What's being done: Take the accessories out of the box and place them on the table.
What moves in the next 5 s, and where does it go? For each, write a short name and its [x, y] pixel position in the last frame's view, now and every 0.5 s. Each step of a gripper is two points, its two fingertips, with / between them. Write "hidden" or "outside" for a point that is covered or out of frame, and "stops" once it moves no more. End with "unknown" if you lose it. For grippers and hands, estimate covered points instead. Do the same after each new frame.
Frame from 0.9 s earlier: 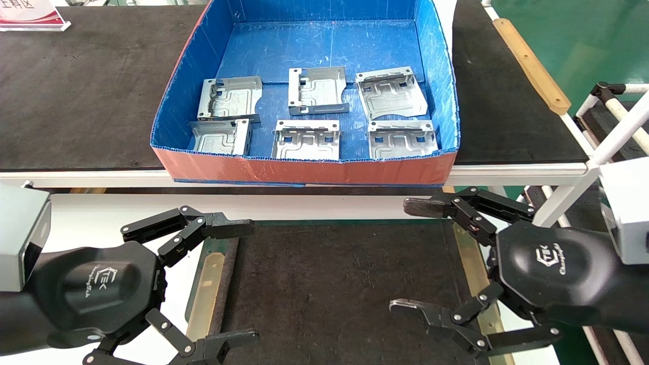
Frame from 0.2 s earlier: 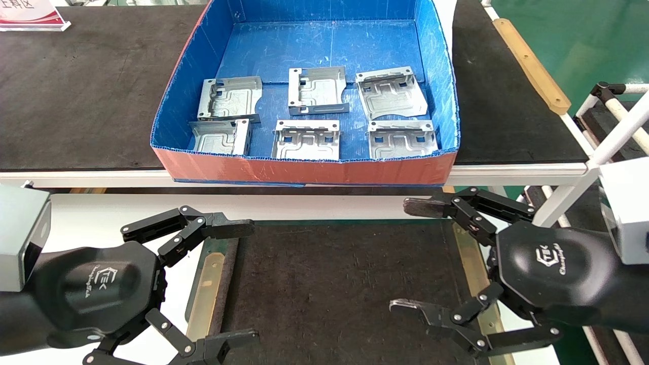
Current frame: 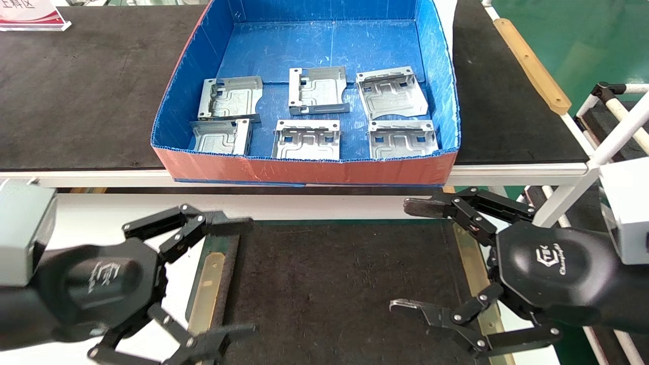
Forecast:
robot's left gripper: [249, 284]/[243, 210] [260, 182]/[239, 134] [271, 123]/[244, 90] [286, 86]/[254, 61] [297, 71]/[263, 50] [301, 79]/[268, 59] [303, 86]/[271, 67] [303, 87]/[270, 68] [302, 85]/[274, 69] [297, 81]/[281, 72] [288, 72]/[282, 69]
robot's right gripper: [422, 292]/[426, 217] [422, 292]/[426, 217] [422, 292]/[426, 217] [422, 292]/[426, 217] [422, 292]/[426, 217] [422, 292]/[426, 217] [422, 291]/[426, 216] [421, 291]/[426, 217] [416, 283]/[421, 221] [409, 266]/[412, 233] [408, 253]/[408, 244]

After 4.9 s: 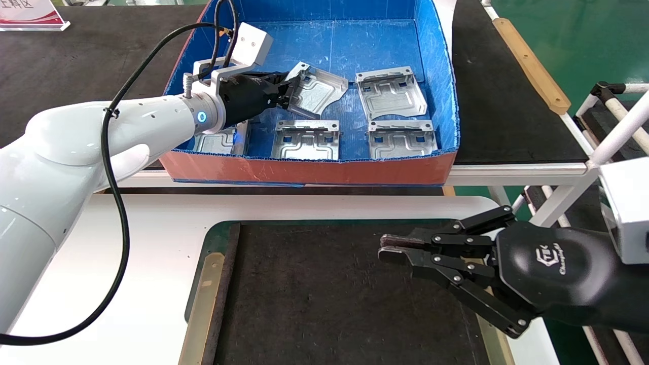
silver metal bracket: [315, 90] [310, 66] [316, 112] [322, 158] [329, 204] [364, 268] [398, 282] [418, 279] [422, 278] [420, 279] [417, 283]
robot's left gripper: [290, 76]/[283, 72] [284, 51]/[279, 47] [291, 46]/[286, 40] [310, 100]/[307, 92] [326, 165]/[325, 156] [359, 231]/[359, 223] [395, 251]/[394, 245] [409, 245]/[407, 239] [411, 250]/[410, 244] stops
robot's right gripper: [408, 255]/[409, 242] [408, 250]/[408, 246] [408, 257]/[409, 240] [412, 273]/[416, 227] [419, 287]/[424, 219] stops

